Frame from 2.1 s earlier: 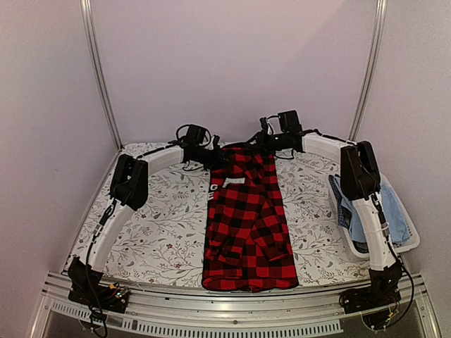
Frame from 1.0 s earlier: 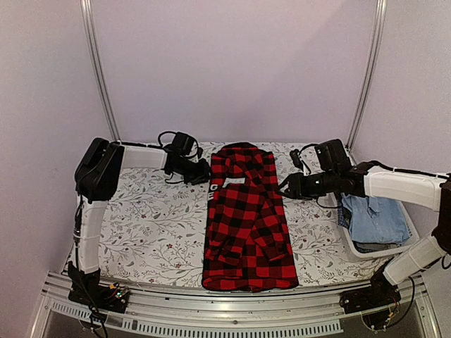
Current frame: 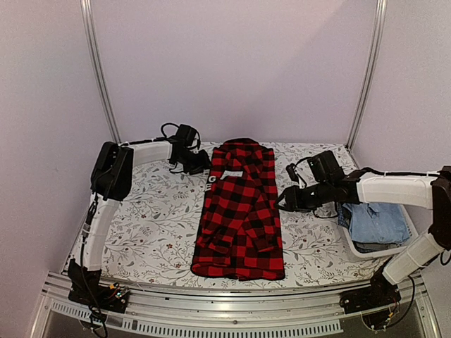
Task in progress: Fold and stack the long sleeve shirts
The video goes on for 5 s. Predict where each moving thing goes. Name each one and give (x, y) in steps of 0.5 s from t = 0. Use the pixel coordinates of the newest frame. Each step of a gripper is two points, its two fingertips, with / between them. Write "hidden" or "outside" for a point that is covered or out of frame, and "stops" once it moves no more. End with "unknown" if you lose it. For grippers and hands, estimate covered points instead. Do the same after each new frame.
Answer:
robot's left gripper: (203, 171)/(212, 167) (189, 186)/(195, 184) (205, 225)/(208, 224) (213, 240)/(215, 239) (207, 232)/(212, 231) (193, 241)/(201, 239) (196, 241)/(203, 239) (199, 243)/(204, 242) (199, 244)/(205, 242) (201, 246)/(201, 246) (206, 238)/(206, 238)
robot's right gripper: (274, 206)/(283, 207) (270, 228)/(279, 228) (272, 235)/(281, 235) (275, 239)/(284, 240) (276, 243)/(287, 244) (275, 245)/(285, 246) (274, 244)/(282, 246) (275, 246)/(280, 248) (276, 248)/(279, 249) (277, 249)/(277, 249) (272, 235)/(272, 235)

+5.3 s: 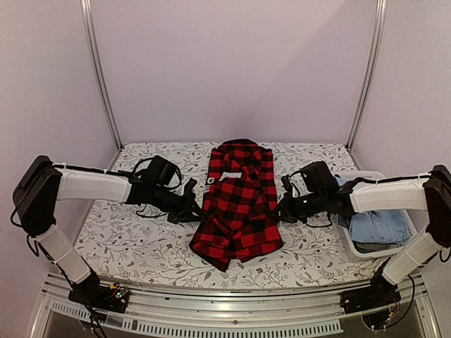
red and black plaid shirt: (239, 201) (239, 194) (238, 193) (238, 192) (238, 192) (238, 192) (237, 197) (237, 202) stops
robot's left gripper: (206, 219)/(206, 219) (210, 206)/(210, 206) (208, 200)/(208, 200) (201, 199)/(211, 191) (206, 195)/(214, 191) (221, 197)/(226, 195) (218, 209)/(224, 207) (216, 215)/(224, 213) (202, 209)/(213, 206) (187, 245)/(198, 242) (195, 252)/(205, 250)
robot's right gripper: (270, 216)/(270, 216) (269, 206)/(269, 206) (268, 200)/(268, 200) (268, 196)/(277, 200) (259, 184)/(265, 186) (250, 196)/(254, 196) (249, 206)/(252, 206) (253, 214)/(260, 214) (265, 212)/(275, 212) (277, 237)/(286, 237) (275, 241)/(284, 242)

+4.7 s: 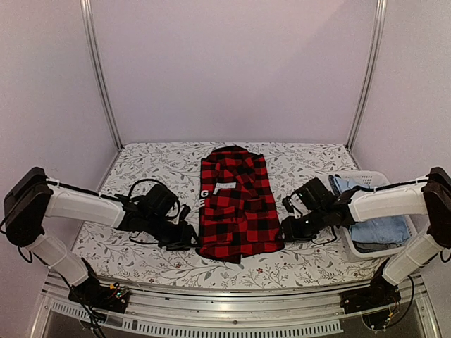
red and black plaid shirt: (237, 204) (237, 204) (237, 203) (236, 199) (236, 198) stops
robot's left gripper: (191, 248)/(202, 246) (198, 254)/(206, 252) (206, 249)/(206, 249) (211, 209)/(211, 209) (202, 194)/(209, 188) (196, 179)/(205, 174) (212, 193)/(215, 192) (205, 194)/(208, 192) (195, 181)/(203, 177) (194, 223)/(204, 220) (195, 238)/(205, 236)
robot's right gripper: (275, 239)/(285, 239) (274, 244)/(282, 245) (276, 242)/(276, 242) (267, 201)/(267, 201) (261, 182)/(270, 185) (257, 175)/(265, 176) (230, 191)/(235, 192) (229, 197)/(235, 197) (236, 179)/(244, 179) (244, 193)/(251, 193) (244, 199)/(254, 198)

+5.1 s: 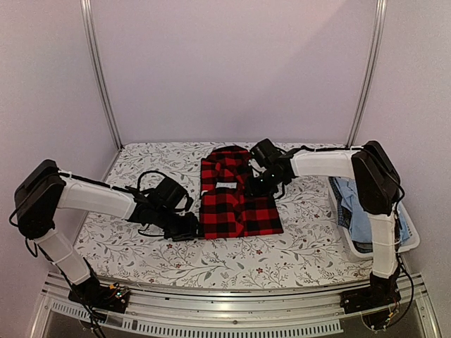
red and black plaid shirt: (237, 195) (237, 195) (237, 195) (237, 195) (237, 195) (237, 195) (237, 196) (235, 205) (232, 203) (231, 194) (236, 206)
robot's left gripper: (195, 238)/(204, 236) (195, 241)/(204, 240) (196, 243)/(204, 242) (197, 243)/(203, 243) (200, 240)/(205, 240) (196, 239)/(203, 239) (202, 238)/(203, 238) (195, 248)/(195, 248) (190, 229)/(190, 229) (197, 171)/(197, 171) (203, 194)/(203, 194)
robot's right gripper: (245, 195)/(255, 194) (268, 208)/(279, 207) (285, 233)/(293, 232) (281, 235)/(288, 234) (278, 233)/(282, 232) (278, 233)/(281, 232) (278, 233)/(278, 233) (279, 246)/(279, 246) (277, 217)/(277, 217) (263, 171)/(263, 171) (271, 198)/(271, 198)

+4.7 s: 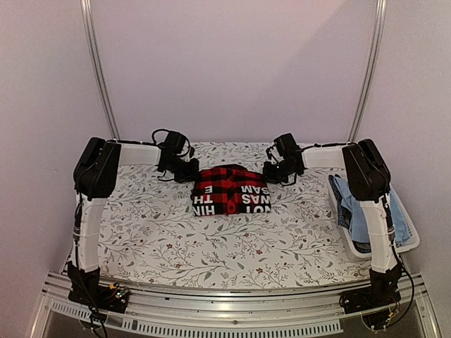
red and black plaid shirt: (231, 191) (239, 218) (235, 221) stops
robot's left gripper: (201, 178)/(201, 178) (205, 202)/(205, 202) (197, 196)/(203, 193) (184, 188)/(197, 182) (201, 199)/(214, 195) (202, 204)/(215, 200) (203, 207)/(216, 203) (203, 207)/(216, 203) (200, 215)/(211, 212) (188, 229)/(197, 227) (188, 228)/(197, 226)
robot's right gripper: (262, 181)/(262, 181) (279, 210)/(279, 210) (275, 190)/(282, 191) (269, 190)/(279, 190) (255, 202)/(261, 202) (254, 199)/(262, 199) (252, 196)/(260, 197) (250, 194)/(260, 195) (250, 192)/(262, 193) (237, 190)/(247, 189) (227, 200)/(236, 199)

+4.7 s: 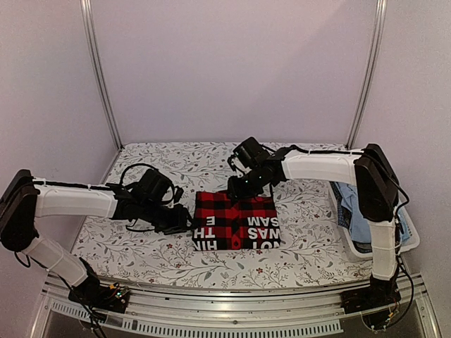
robot's left gripper: (188, 230)/(197, 227) (181, 227)/(189, 224) (187, 229)/(194, 226) (197, 227)/(198, 227) (199, 227)/(199, 226) (199, 229)/(199, 229) (199, 231)/(199, 231) (197, 236)/(197, 236) (201, 243)/(201, 243) (198, 249)/(202, 247) (187, 240)/(193, 238)
robot's right gripper: (229, 196)/(237, 195) (228, 202)/(237, 201) (216, 199)/(227, 197) (193, 197)/(205, 194) (196, 202)/(207, 199) (199, 207)/(204, 206) (201, 205)/(201, 205) (197, 198)/(197, 198) (196, 196)/(196, 196) (190, 203)/(194, 202) (187, 198)/(196, 197)

